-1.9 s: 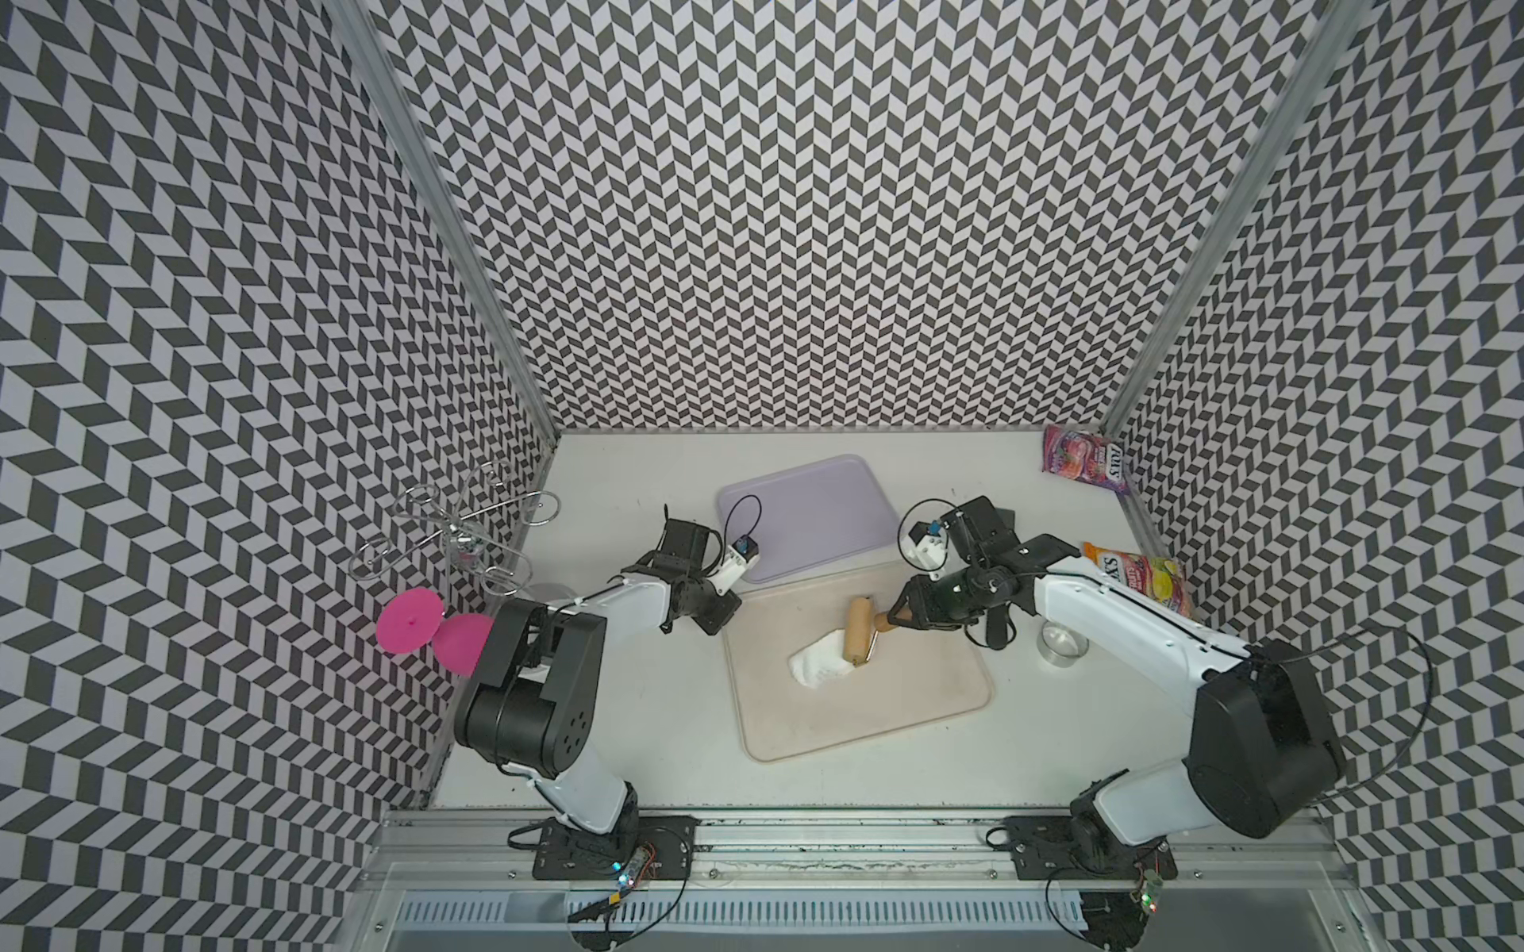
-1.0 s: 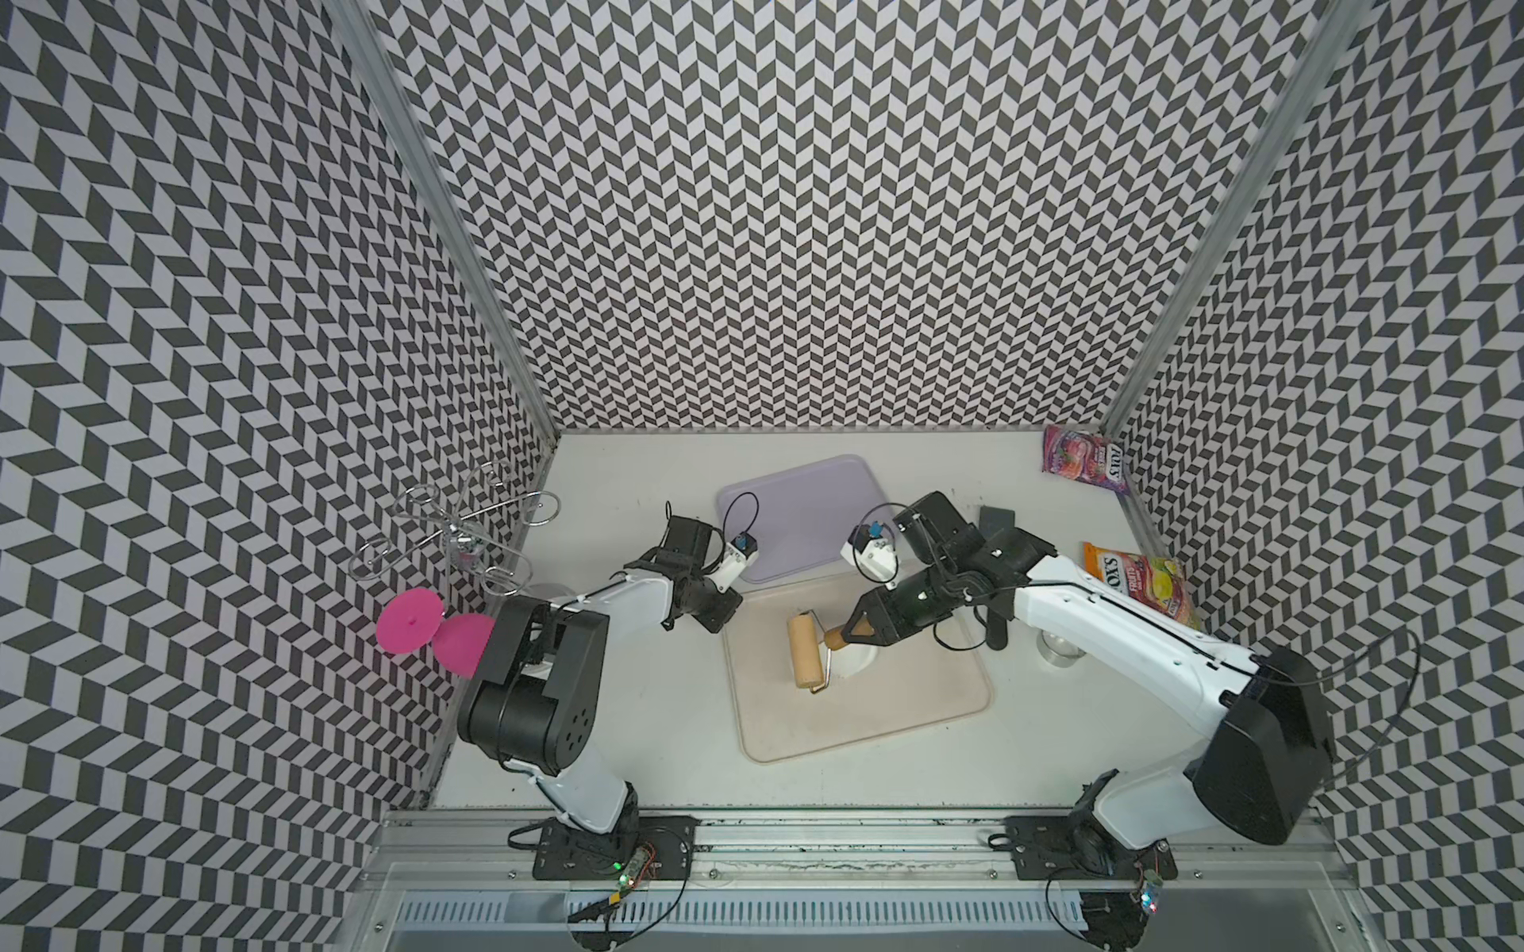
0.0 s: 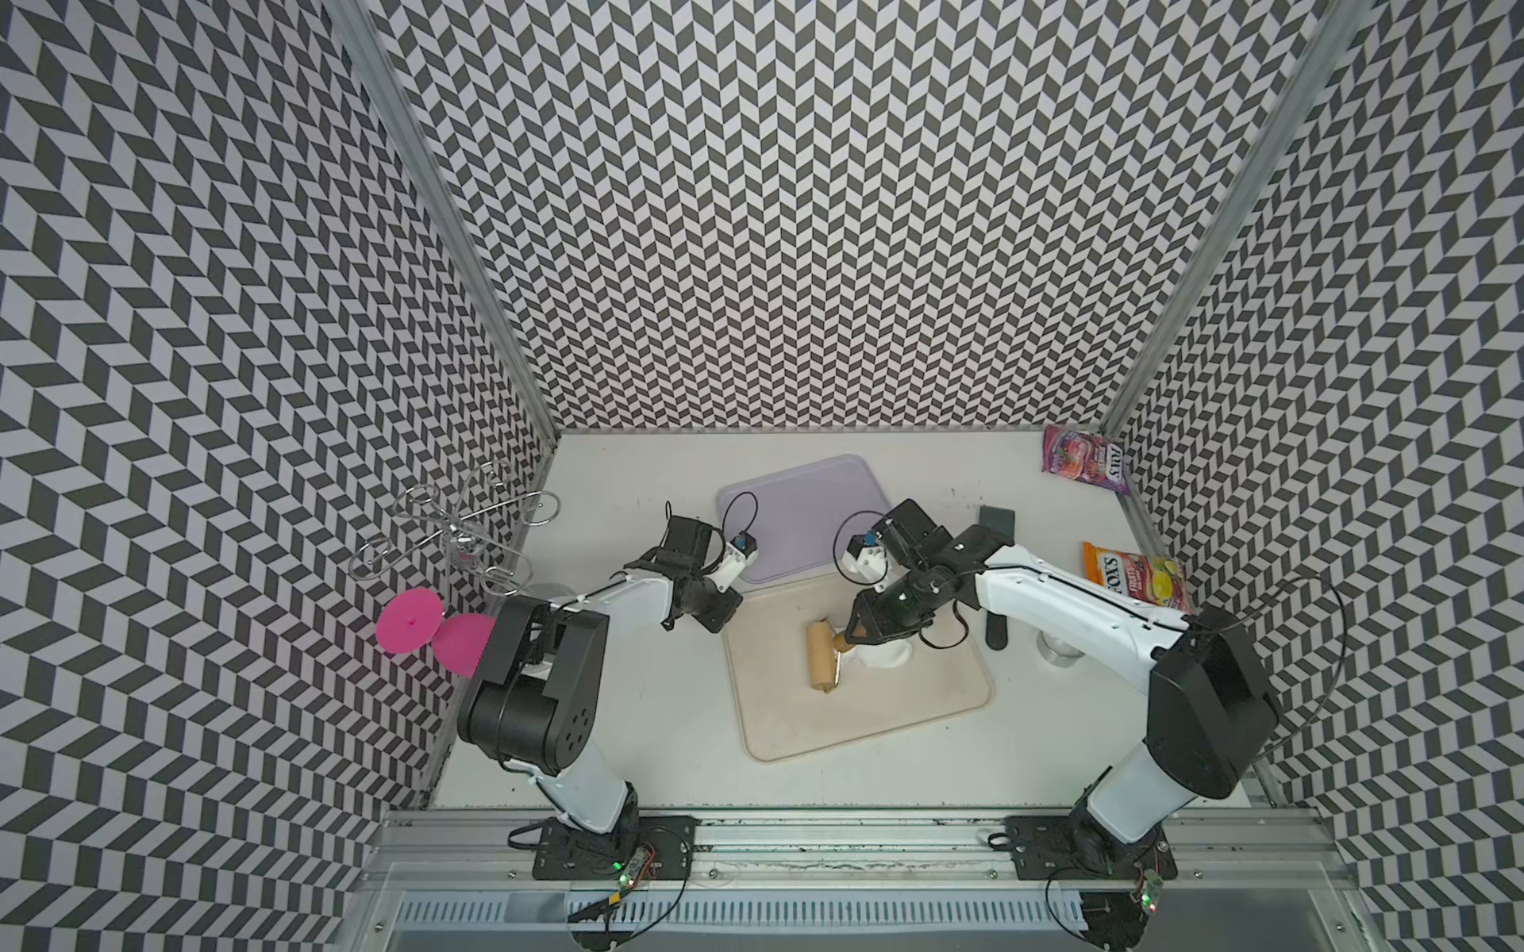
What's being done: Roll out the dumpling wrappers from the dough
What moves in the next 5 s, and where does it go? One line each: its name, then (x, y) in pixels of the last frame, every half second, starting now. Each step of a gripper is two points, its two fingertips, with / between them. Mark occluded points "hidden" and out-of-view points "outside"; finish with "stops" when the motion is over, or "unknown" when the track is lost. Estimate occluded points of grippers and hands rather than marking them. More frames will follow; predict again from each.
wooden dough roller: (836, 652) (879, 638) (898, 628) (893, 602) (910, 612) (907, 614) (886, 614) (848, 597) (912, 600) (903, 643) (898, 640)
robot's right gripper: (849, 637)/(864, 633) (890, 626)/(906, 623) (911, 620)/(927, 618) (904, 591)/(920, 588) (919, 600)/(936, 597) (919, 603)/(936, 600) (903, 605)/(919, 603) (865, 585)/(879, 582) (921, 592)/(938, 588) (909, 631)/(925, 623) (902, 629)/(918, 620)

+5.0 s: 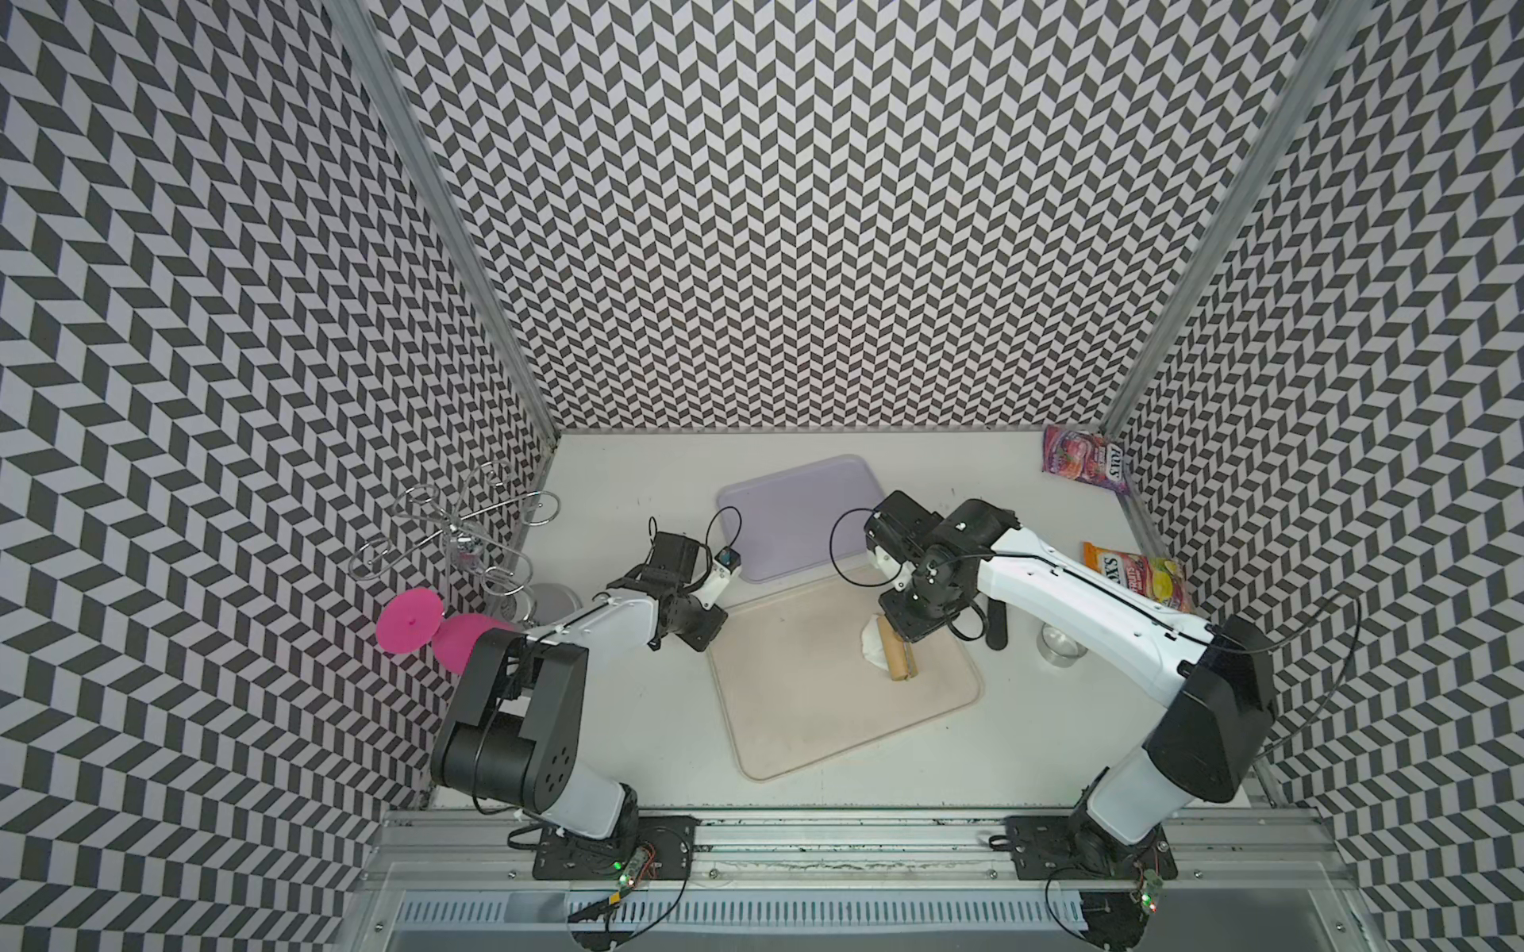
wooden dough roller: (898, 640) (899, 640) (902, 640) (903, 640) (903, 638) (903, 638) (881, 633) (853, 609) (835, 674) (840, 673) (855, 654)
white dough: (883, 643) (883, 643) (883, 643) (883, 643) (879, 640) (879, 640) (857, 635) (838, 621) (818, 688) stops
robot's right gripper: (902, 629)/(918, 620) (905, 627)/(922, 619) (906, 629)/(922, 621) (903, 629)/(919, 621) (901, 629)/(916, 622) (905, 625)/(922, 619) (887, 619)/(902, 615) (865, 595)/(879, 590) (850, 648)/(862, 644) (836, 657)/(846, 654) (858, 656)/(871, 652)

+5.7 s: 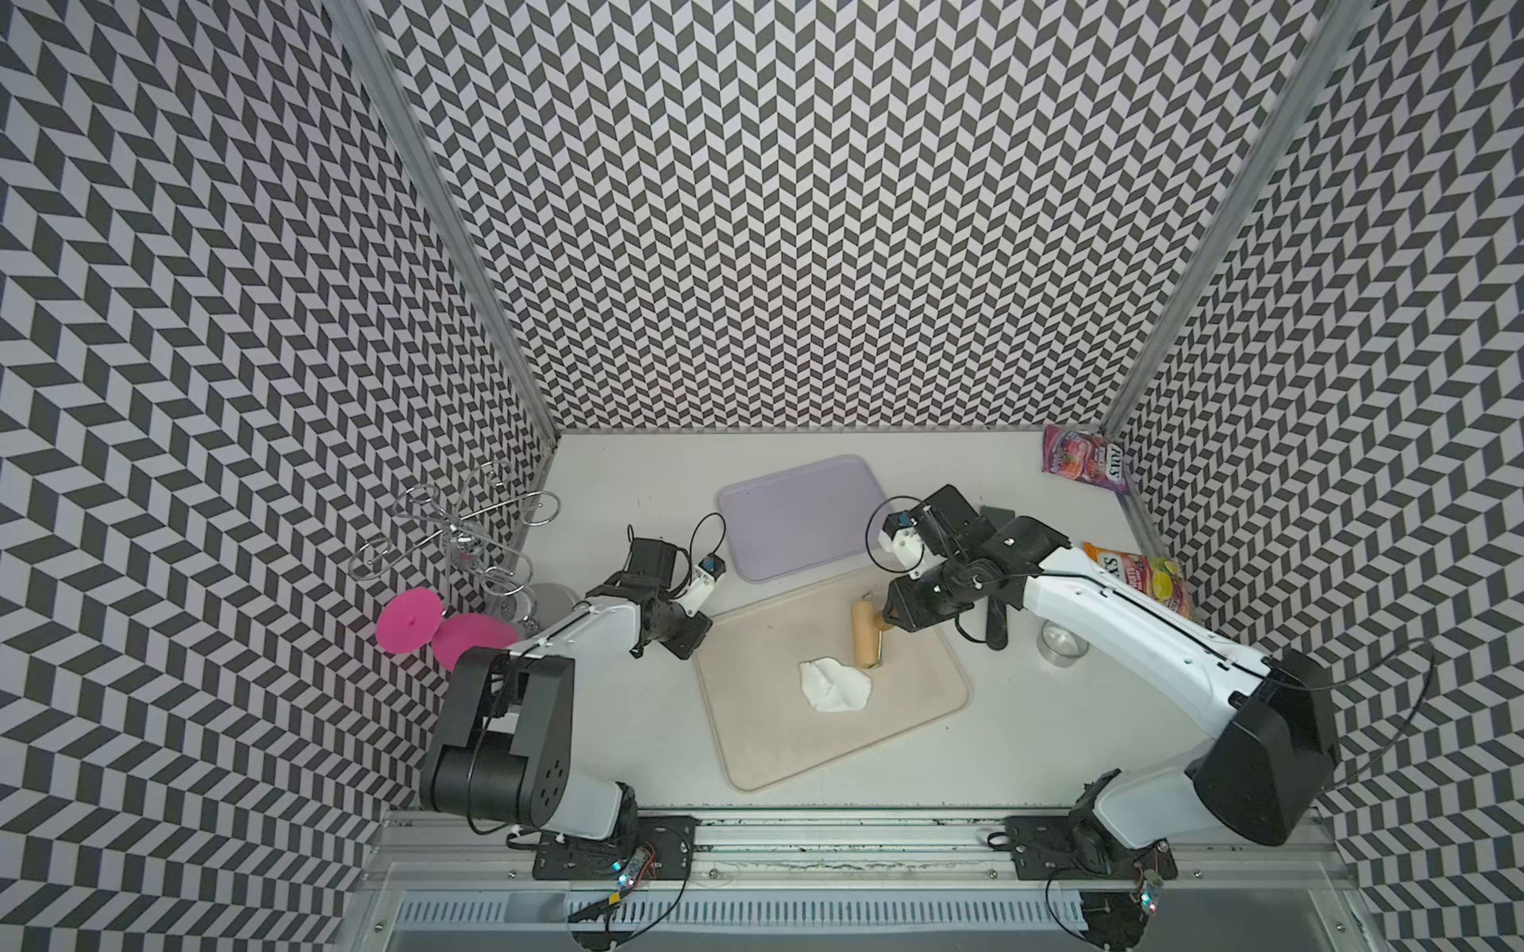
wooden dough roller: (876, 628) (851, 647) (842, 666) (837, 669) (828, 669) (792, 671) (798, 652) (818, 635) (845, 671) stops
robot's right gripper: (885, 617)/(901, 612) (864, 631)/(878, 625) (852, 649)/(866, 644) (846, 651)/(861, 645) (839, 652)/(854, 647) (816, 651)/(830, 646) (791, 652)/(804, 647) (838, 619)/(851, 613) (857, 653)/(871, 648) (865, 652)/(878, 648) (870, 649)/(884, 645)

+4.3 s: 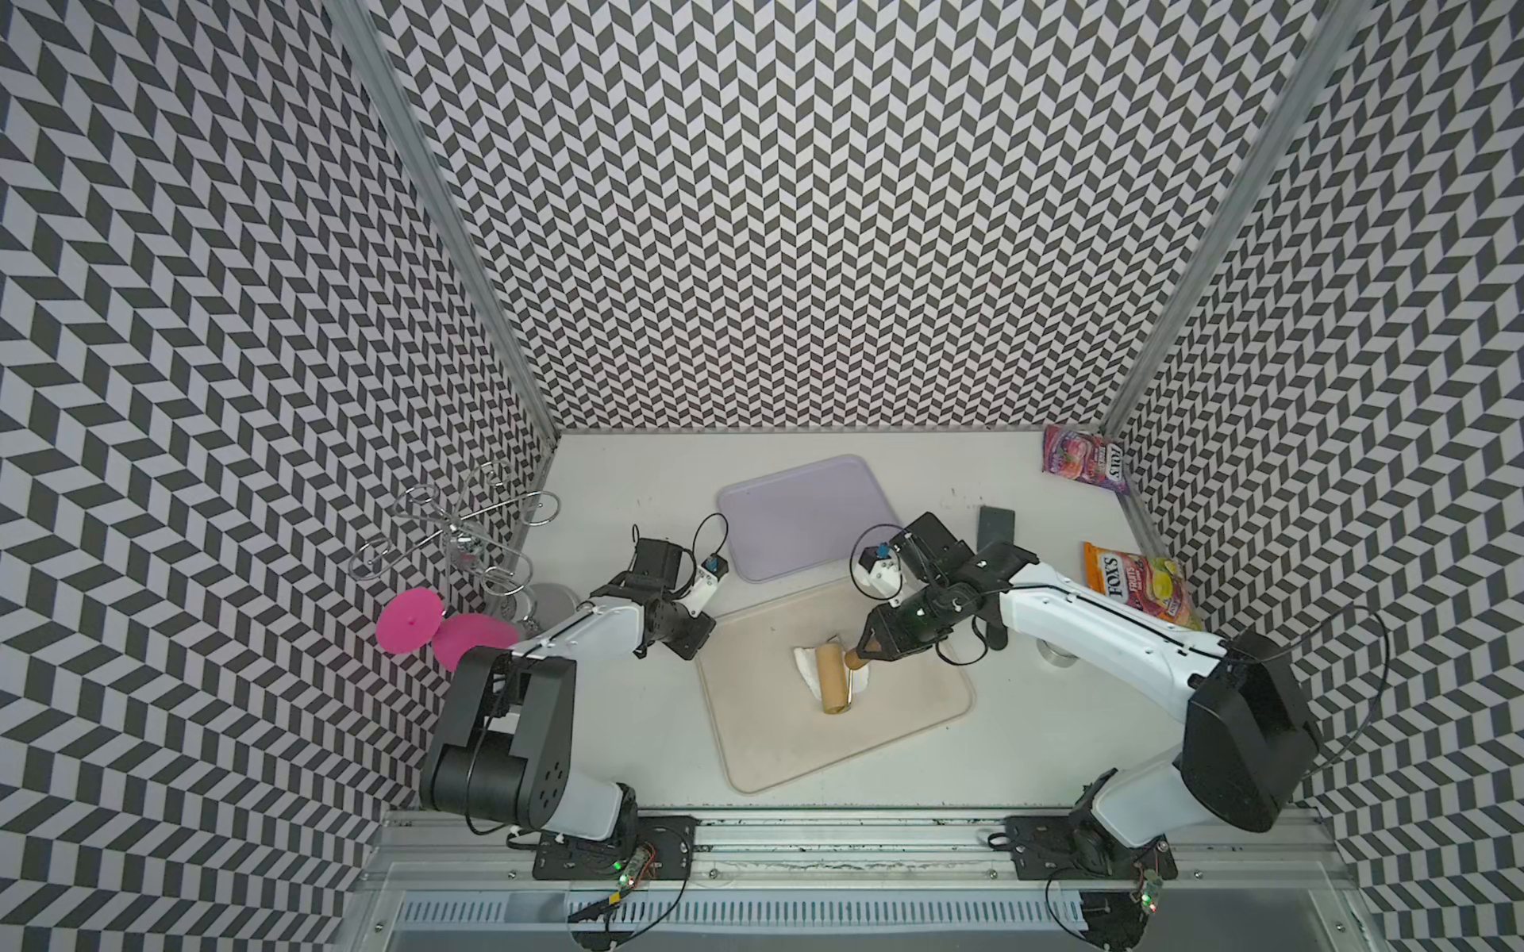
wooden dough roller: (845, 671) (845, 669) (853, 662) (853, 654) (880, 647) (907, 640) (901, 634) (856, 635) (828, 640) (811, 644) (786, 646)
white dough: (829, 671) (831, 669) (838, 662) (838, 654) (837, 647) (836, 640) (828, 647) stops
robot's right gripper: (862, 652)/(876, 648) (868, 652)/(882, 649) (872, 645)/(887, 641) (871, 638)/(886, 634) (875, 627)/(890, 623) (911, 622)/(929, 618) (892, 608)/(908, 603) (855, 610)/(869, 606) (844, 623)/(857, 619) (832, 624)/(845, 620) (796, 627)/(809, 623)

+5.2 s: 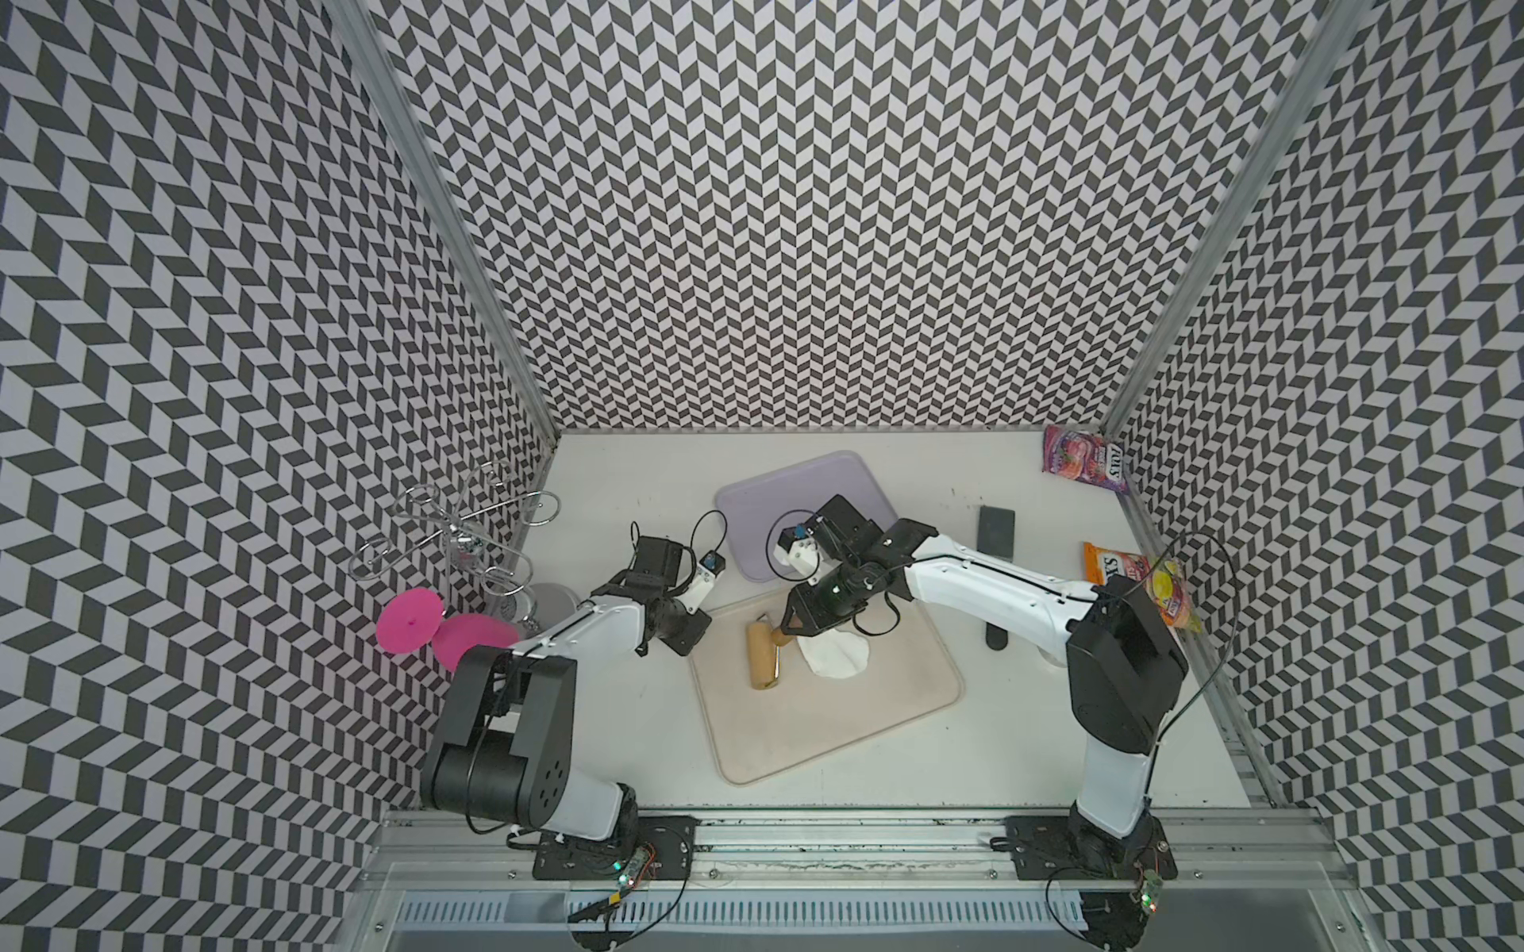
wooden dough roller: (776, 647) (815, 616) (845, 632) (842, 642) (831, 640) (824, 640) (817, 640) (812, 640) (805, 640) stops
white dough: (833, 652) (842, 656) (843, 657) (838, 655) (831, 652) (824, 650) (817, 650) (812, 650) (803, 650) (792, 654) (779, 664)
robot's right gripper: (784, 629)/(798, 624) (817, 599)/(831, 592) (860, 618)/(875, 611) (848, 624)/(862, 619) (839, 625)/(853, 620) (832, 624)/(846, 620) (826, 623)/(839, 619) (822, 624)/(834, 620) stops

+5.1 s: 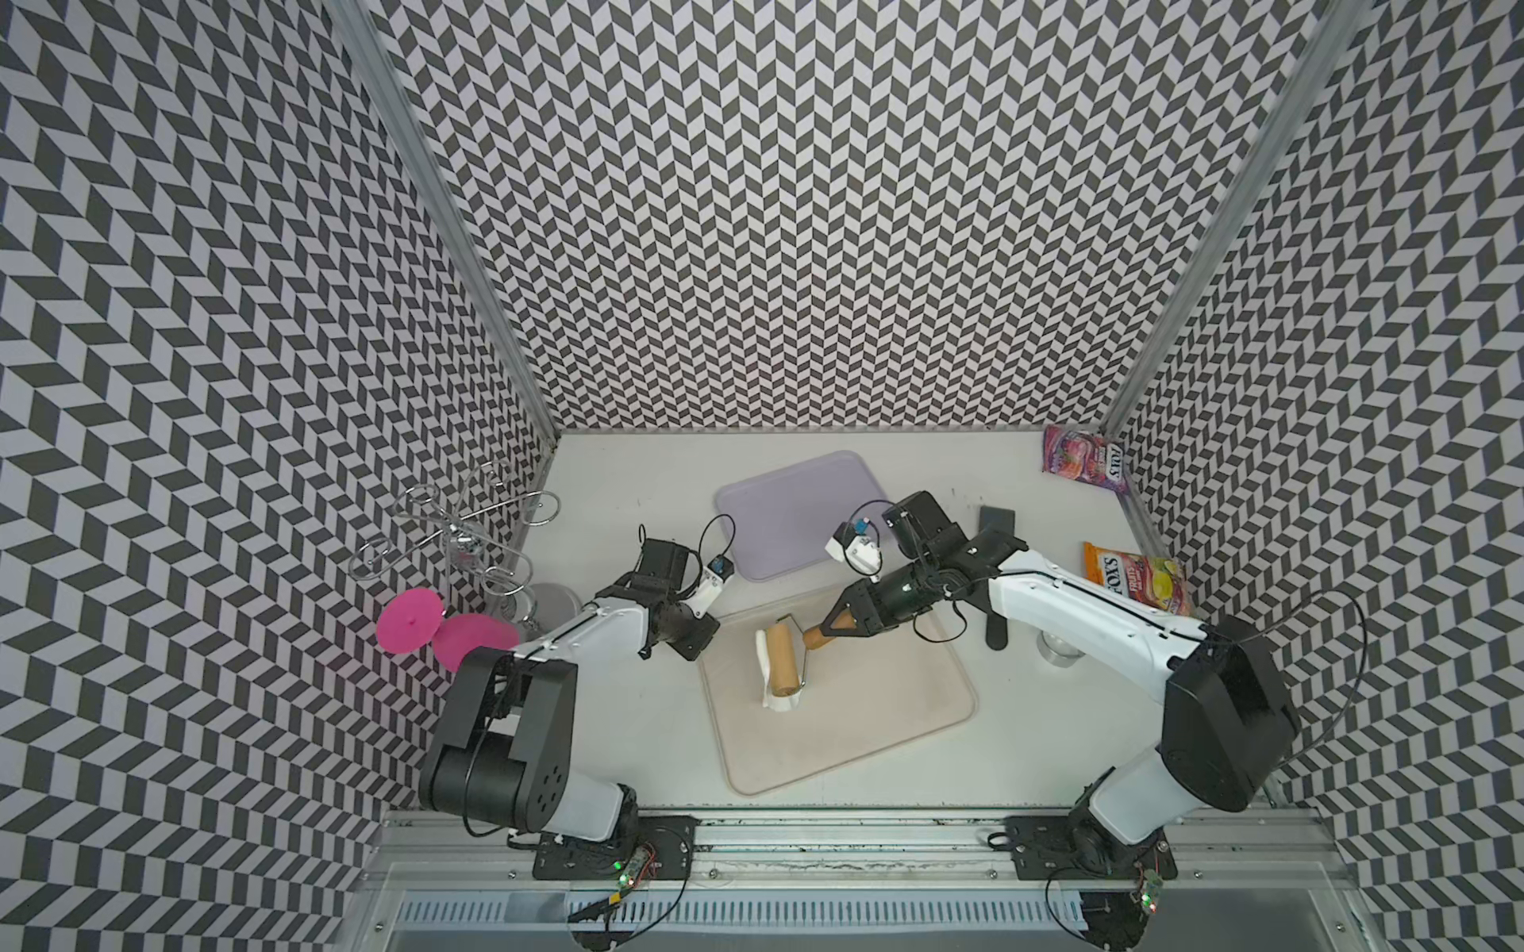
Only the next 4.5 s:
wooden dough roller: (803, 652) (867, 645) (829, 659) (846, 648) (855, 654) (846, 681) (836, 681) (829, 679) (818, 678) (803, 678)
white dough: (776, 666) (845, 647) (822, 666) (843, 684) (856, 695) (851, 695) (845, 695) (845, 695) (841, 695) (831, 697)
robot's right gripper: (823, 630)/(832, 627) (877, 629)/(893, 624) (850, 640)/(861, 636) (843, 622)/(853, 618) (874, 652)/(887, 647) (858, 661)/(871, 656) (850, 663)/(864, 658) (838, 663)/(852, 656) (828, 662)/(842, 656) (814, 658)/(827, 654)

